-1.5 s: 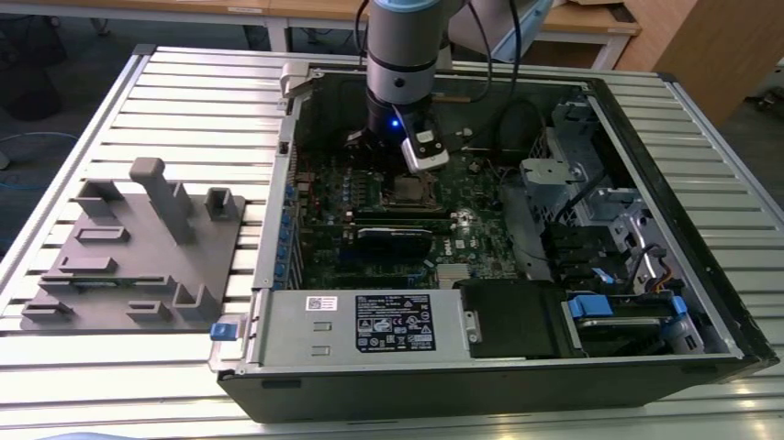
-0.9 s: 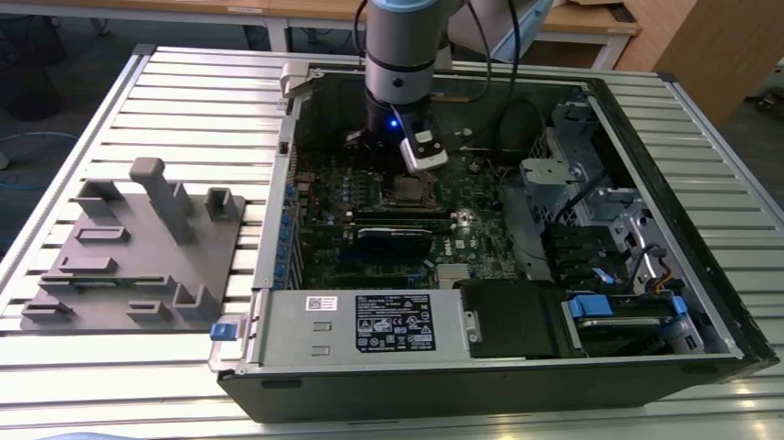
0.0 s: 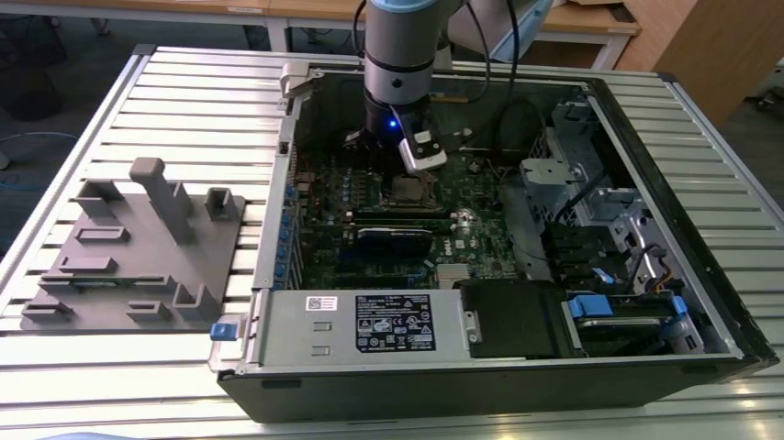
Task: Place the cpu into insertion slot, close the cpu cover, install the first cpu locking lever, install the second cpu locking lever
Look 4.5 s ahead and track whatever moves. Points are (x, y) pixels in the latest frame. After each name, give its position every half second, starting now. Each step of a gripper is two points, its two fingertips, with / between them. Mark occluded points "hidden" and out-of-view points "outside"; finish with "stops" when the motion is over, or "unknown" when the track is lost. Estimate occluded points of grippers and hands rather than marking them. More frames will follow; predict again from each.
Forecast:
gripper: (389, 191)/(389, 191) (389, 191)/(389, 191) (389, 188)/(389, 188) (390, 186)/(389, 186) (390, 184)/(390, 184) (390, 184)/(390, 184) (392, 183)/(392, 183) (395, 183)/(395, 183) (400, 182)/(400, 182) (403, 182)/(403, 182)

